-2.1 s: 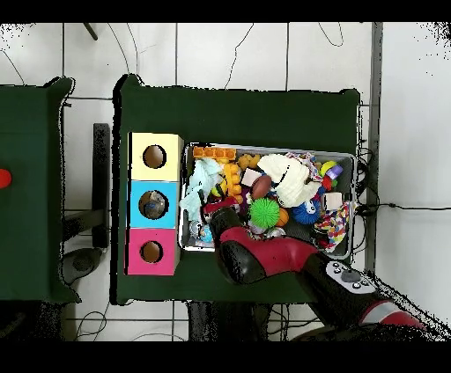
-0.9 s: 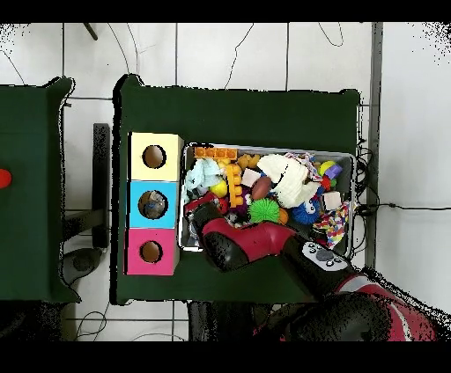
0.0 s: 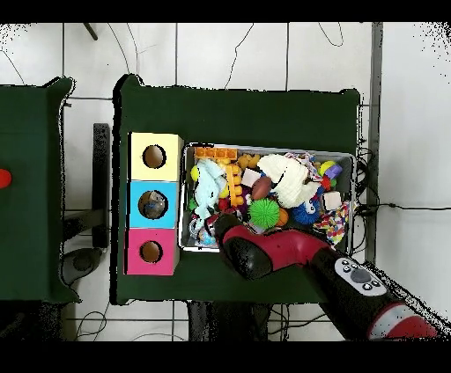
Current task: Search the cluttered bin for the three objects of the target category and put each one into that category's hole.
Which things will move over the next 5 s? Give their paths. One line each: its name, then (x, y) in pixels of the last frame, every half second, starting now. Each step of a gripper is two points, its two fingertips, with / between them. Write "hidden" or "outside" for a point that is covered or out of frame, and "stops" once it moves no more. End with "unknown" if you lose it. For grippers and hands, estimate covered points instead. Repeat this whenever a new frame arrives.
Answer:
light blue cloth: (208, 189) (215, 193) (225, 196) (244, 213) (261, 229) (246, 228) (232, 227) (233, 230) (235, 231) (236, 235) (234, 239)
long orange building block: (235, 185) (235, 185) (240, 184) (246, 183) stops
gripper: (213, 205)/(213, 205) (228, 212)/(228, 212) (244, 214)/(244, 214) (269, 235)/(269, 235) (287, 253)/(287, 253) (258, 250)/(258, 250) (226, 249)/(236, 243) (229, 257)/(240, 249) (239, 253)/(250, 246) (257, 246)/(270, 241) (267, 232)/(280, 227)

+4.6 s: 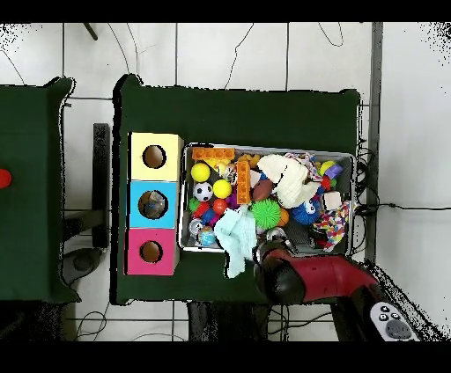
cream cloth: (289, 180) (289, 180) (289, 180) (289, 180) (289, 180) (289, 180) (288, 180) (287, 181) (288, 182) (294, 184) (297, 191)
gripper: (264, 241)/(277, 236) (266, 225)/(278, 220) (264, 209)/(276, 202) (275, 189)/(288, 183) (288, 167)/(302, 161) (288, 161)/(302, 155) (276, 169)/(289, 162) (283, 173)/(283, 173) (289, 173)/(289, 173) (301, 177)/(301, 177) (297, 184)/(297, 184)

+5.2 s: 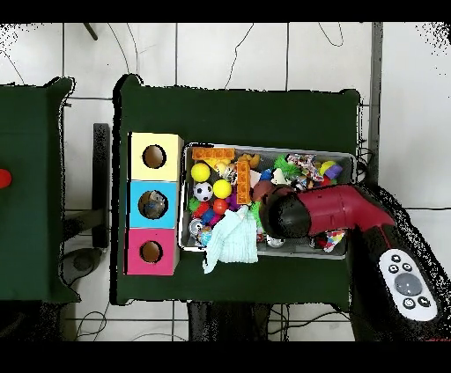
cream cloth: (292, 197) (274, 209) (271, 217) (271, 222) stops
gripper: (285, 190)/(285, 190) (256, 211)/(256, 211) (249, 227)/(253, 224) (248, 234)/(260, 228) (249, 230)/(260, 222) (254, 215)/(266, 208) (265, 208)/(277, 201) (279, 201)/(291, 194) (285, 198)/(297, 191) (286, 188)/(297, 181) (292, 183)/(303, 176)

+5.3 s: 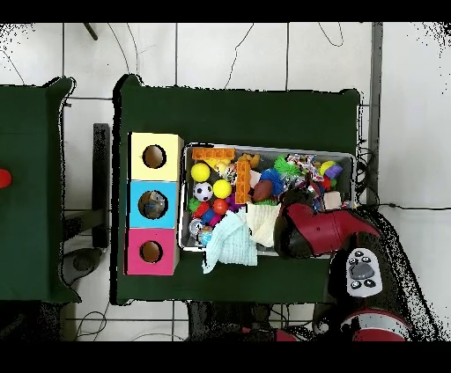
crushed blue and silver container: (295, 189) (296, 189) hidden hidden hidden hidden hidden hidden (307, 195) (307, 197) (306, 206)
gripper: (298, 182)/(310, 175) (302, 179)/(314, 173) (301, 183)/(313, 178) (298, 183)/(311, 178) (300, 182)/(310, 178) (300, 182)/(310, 178) (301, 183)/(310, 180) (301, 188)/(308, 186) (295, 187)/(297, 186) (298, 189)/(300, 187) (302, 199)/(304, 198)

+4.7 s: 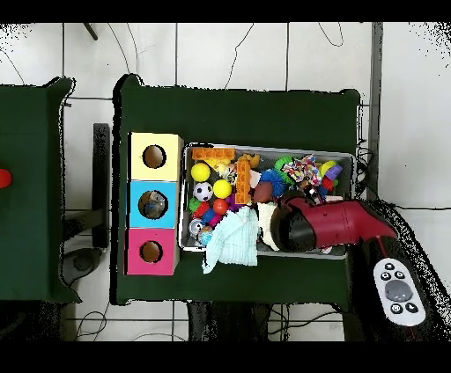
crushed blue and silver container: (307, 198) (305, 211) (294, 222) (276, 233) (242, 238) (188, 241) (156, 251) (156, 249) (154, 245) (152, 241) (151, 235)
gripper: (300, 190)/(302, 189) (302, 204)/(305, 203) (295, 219)/(298, 218) (270, 227)/(273, 227) (239, 232)/(242, 231) (183, 236)/(185, 235) (164, 249)/(166, 247) (169, 245)/(171, 244) (160, 240)/(163, 239) (157, 235)/(160, 234) (157, 228)/(159, 227)

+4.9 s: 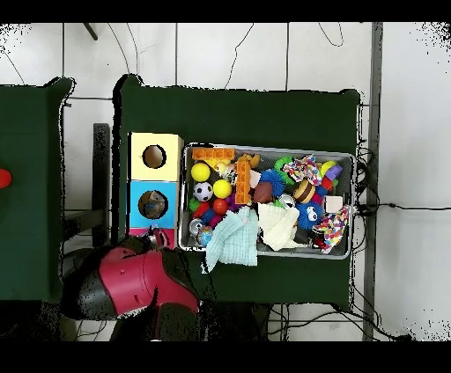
crushed blue and silver container: (151, 236) (151, 229) (152, 220) (152, 214) (152, 210) (152, 205) stops
gripper: (157, 228)/(159, 228) (158, 221)/(160, 221) (156, 215)/(159, 214) (156, 214)/(158, 213) (153, 203)/(155, 203) (154, 199)/(156, 199) (156, 199)/(158, 199) (151, 202)/(165, 199) (155, 203)/(169, 199) (160, 201)/(174, 198) (159, 203)/(175, 200)

